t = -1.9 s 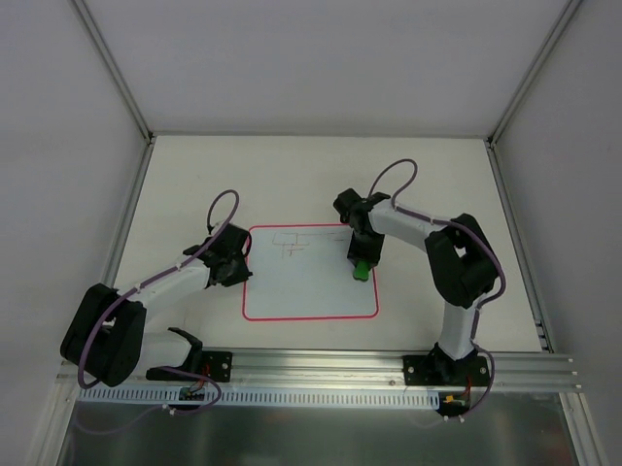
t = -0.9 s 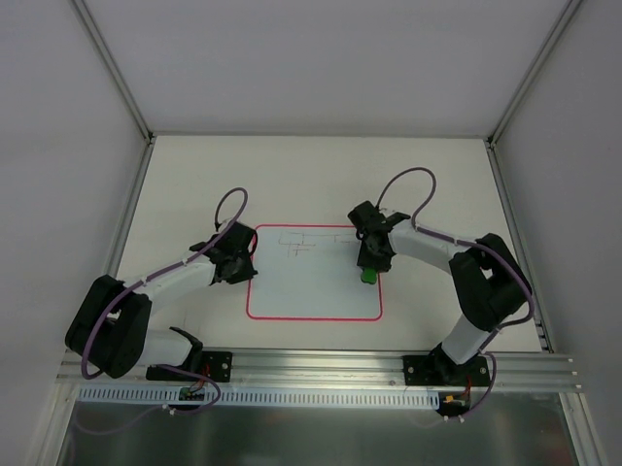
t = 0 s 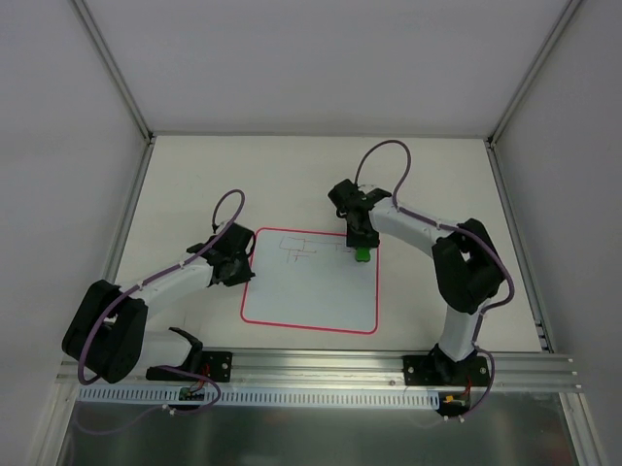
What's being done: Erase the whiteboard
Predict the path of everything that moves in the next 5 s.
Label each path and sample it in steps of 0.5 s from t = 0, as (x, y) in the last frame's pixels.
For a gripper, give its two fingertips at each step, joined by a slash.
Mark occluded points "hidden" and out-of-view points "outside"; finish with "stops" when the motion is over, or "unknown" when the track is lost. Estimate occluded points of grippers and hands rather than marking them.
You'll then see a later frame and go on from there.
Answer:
green eraser: (363, 250) (333, 249) (337, 248) (357, 249) (312, 250) (332, 254) (364, 258) (315, 266) (306, 269) stops
robot's left gripper: (246, 278)/(247, 278) (248, 278)/(248, 278) (248, 279)/(249, 279) (253, 279)/(253, 278) (253, 279)/(254, 279) (253, 279)/(253, 279) (251, 281)/(251, 280) (248, 285)/(249, 285) (237, 283)/(259, 277) (251, 265)/(283, 259) (281, 260)/(313, 259)
robot's right gripper: (359, 246)/(368, 246) (350, 241)/(359, 240) (313, 245)/(322, 244) (368, 247)/(377, 248) (303, 248)/(312, 248) (315, 251)/(323, 252) (368, 255)/(377, 258) (303, 261)/(312, 261) (301, 265)/(316, 265) (346, 257)/(367, 259) (387, 286)/(399, 289)

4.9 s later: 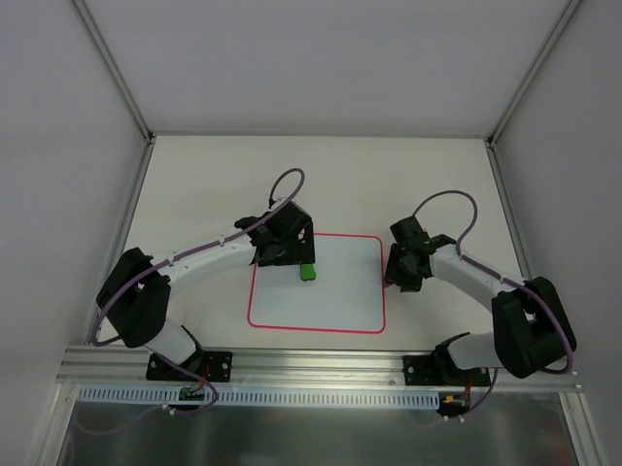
green eraser: (307, 269) (307, 269) (306, 268) (304, 268) (303, 267) (303, 265) (288, 261) (287, 248) (283, 240) (273, 237) (297, 253)
red-framed whiteboard: (318, 282) (318, 282) (316, 281) (314, 280) (312, 279) (310, 279) (307, 277) (305, 276) stops
robot's left gripper: (277, 261)/(310, 259) (285, 261)/(316, 260) (285, 266)/(312, 264) (297, 264)/(316, 263) (295, 265)/(311, 264) (298, 262)/(308, 262) (290, 259)/(298, 258) (266, 249)/(274, 249) (294, 236)/(302, 237) (259, 233)/(266, 233) (307, 251)/(315, 253)
robot's right gripper: (386, 284)/(399, 288) (383, 284)/(392, 286) (382, 285)/(384, 285) (378, 282)/(378, 282) (377, 281)/(377, 281) (375, 281)/(375, 281) (372, 280)/(372, 280) stops

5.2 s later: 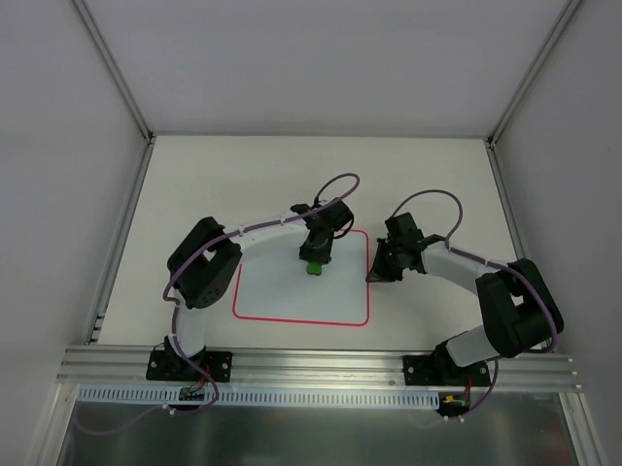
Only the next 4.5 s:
green eraser: (315, 264) (270, 264) (306, 277) (263, 254) (202, 237) (197, 243) stops
robot's left gripper: (311, 261)/(319, 262) (257, 259)/(265, 258) (303, 272)/(311, 274) (261, 250)/(269, 249) (198, 235)/(205, 232) (185, 244)/(210, 235) (162, 219)/(197, 202) (125, 245)/(169, 236) (119, 267)/(163, 260) (123, 269)/(165, 260)
robot's right gripper: (368, 278)/(368, 278) (367, 278)/(367, 278) (367, 278)/(367, 278) (374, 279)/(382, 280) (379, 268)/(407, 271) (393, 262)/(425, 264) (419, 246)/(456, 248) (477, 243)/(522, 246) (487, 253)/(532, 256) (478, 253)/(523, 254)

